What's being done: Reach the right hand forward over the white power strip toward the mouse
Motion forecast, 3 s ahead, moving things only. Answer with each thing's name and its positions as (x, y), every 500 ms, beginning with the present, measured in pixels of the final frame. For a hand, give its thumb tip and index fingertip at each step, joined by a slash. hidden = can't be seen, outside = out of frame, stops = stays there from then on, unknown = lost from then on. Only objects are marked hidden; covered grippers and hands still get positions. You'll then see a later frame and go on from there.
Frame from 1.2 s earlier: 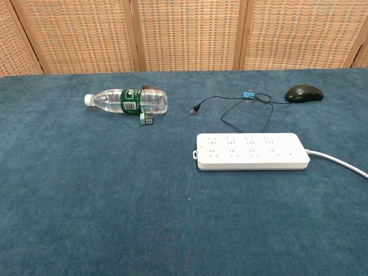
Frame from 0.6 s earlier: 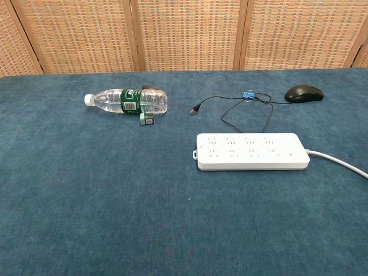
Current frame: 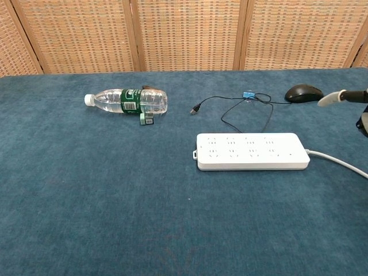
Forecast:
five-fingered robot hand: (363, 114)/(318, 105) (334, 128)/(301, 133) (318, 134)/(289, 140) (309, 137)/(284, 143) (308, 139)/(283, 146) (308, 139)/(283, 146) (312, 116)/(283, 124)

